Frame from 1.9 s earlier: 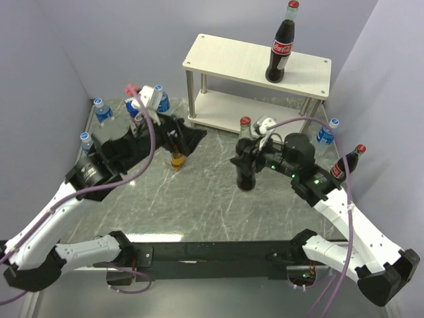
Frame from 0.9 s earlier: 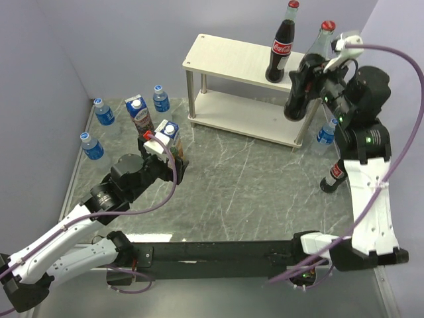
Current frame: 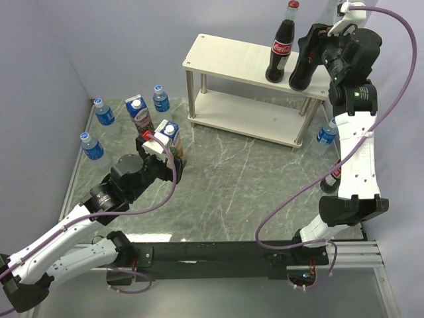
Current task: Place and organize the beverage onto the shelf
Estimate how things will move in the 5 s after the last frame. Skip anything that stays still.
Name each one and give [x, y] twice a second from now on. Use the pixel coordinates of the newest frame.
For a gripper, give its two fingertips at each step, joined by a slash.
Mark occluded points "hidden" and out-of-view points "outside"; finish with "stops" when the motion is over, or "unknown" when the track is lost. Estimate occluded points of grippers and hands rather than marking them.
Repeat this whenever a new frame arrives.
robot's right gripper: [301, 39]/[322, 37] [297, 39]/[317, 38] [296, 37]/[317, 36] [296, 37]/[316, 36] [296, 37]/[316, 36] [304, 15]/[328, 13] [307, 8]/[335, 6] outside [325, 37]/[366, 20] [292, 162]/[315, 148] [309, 174]/[333, 170]

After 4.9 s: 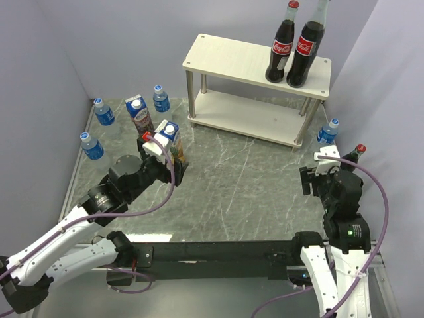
glass Coca-Cola bottle: [341, 170] [341, 170] [341, 170] [341, 170] [340, 169] [328, 170] [295, 173] [260, 177] [254, 178] stops
robot's left gripper: [165, 149]/[188, 163] [169, 150]/[191, 164] [170, 151]/[192, 165] [170, 151]/[192, 165] [171, 152]/[193, 166] [172, 152]/[193, 166] [174, 153]/[195, 168] [180, 156]/[199, 173] [194, 160]/[210, 177] [224, 159]/[238, 178] [242, 157]/[256, 177]
robot's right gripper: [307, 175]/[330, 170] [324, 179]/[347, 179] [335, 170]/[357, 174] [340, 156]/[359, 161] [345, 152]/[359, 156] [336, 154]/[349, 157] [289, 158]/[299, 154] [258, 162]/[262, 155] [251, 163]/[256, 152] [258, 163]/[268, 146] [285, 161]/[301, 148]

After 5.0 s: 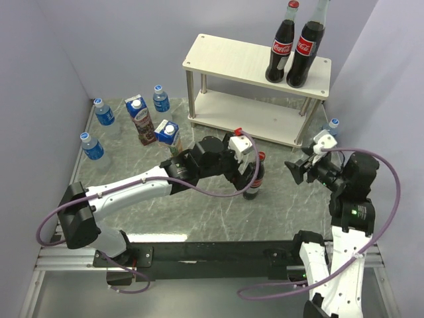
glass Coca-Cola bottle: [254, 177] [254, 177] [254, 176] [251, 176] [257, 168] [257, 165] [256, 158] [252, 156] [256, 154] [268, 147] [301, 117]
robot's left gripper: [242, 157]/[256, 177] [255, 150]/[269, 168] [262, 155]/[267, 161] [261, 157]/[266, 162] [266, 148]/[271, 154] [264, 144]/[270, 149] [261, 137]/[267, 142] [257, 133]/[263, 138] [255, 124]/[267, 134] [249, 108]/[271, 128] [186, 126]/[210, 144]
robot's right gripper: [285, 161]/[301, 148] [275, 186]/[284, 171] [268, 190]/[273, 173] [254, 183]/[259, 164] [244, 173]/[250, 154] [242, 169]/[248, 152] [242, 168]/[246, 151] [237, 165]/[240, 149] [238, 167]/[242, 151] [241, 165]/[247, 151] [282, 118]/[297, 109]

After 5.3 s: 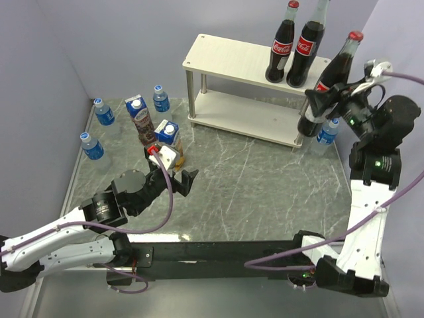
glass Coca-Cola bottle: [328, 89] [335, 76] [342, 60] [348, 47] [345, 45] [341, 45] [337, 45] stops
robot's right gripper: [307, 89]/[327, 84] [318, 74]/[337, 75] [329, 54]/[350, 55] [333, 43]/[354, 44] [332, 42]/[353, 43] [326, 43]/[346, 43] [323, 43]/[343, 43] [319, 42]/[339, 40] stops

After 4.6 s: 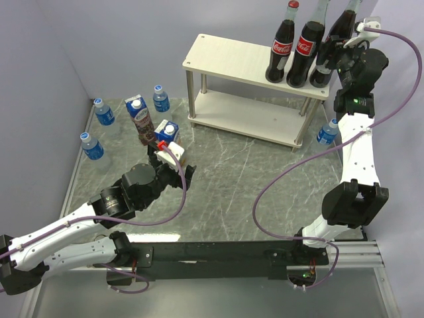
robot's right gripper: [320, 42]/[340, 41] [319, 41]/[339, 40] [319, 40]/[339, 39] [319, 41]/[339, 39] [320, 41]/[340, 40] [320, 41]/[340, 40] [320, 40]/[340, 39] [329, 21]/[353, 18] [330, 18]/[356, 15] [331, 14]/[359, 11] [335, 9]/[364, 5]

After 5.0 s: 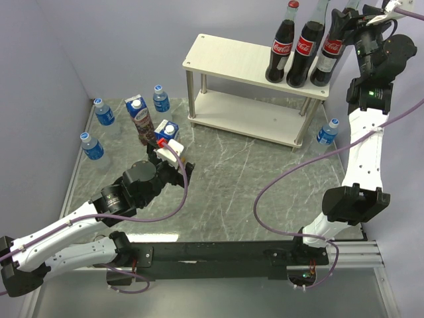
robot's left gripper: [171, 149]/[194, 164] [171, 149]/[194, 164] [171, 149]/[194, 164] [169, 149]/[193, 164] [166, 148]/[190, 161] [156, 148]/[181, 153] [136, 139]/[159, 136] [135, 124]/[158, 121] [128, 122]/[149, 116] [88, 113]/[104, 103] [90, 110]/[104, 102]
robot's right gripper: [334, 9]/[364, 5] [342, 4]/outside outside [329, 68]/[366, 50] [283, 160]/[301, 142] [264, 181]/[277, 168] [267, 182]/[280, 168] [270, 184]/[284, 170] [270, 187]/[283, 173] stops

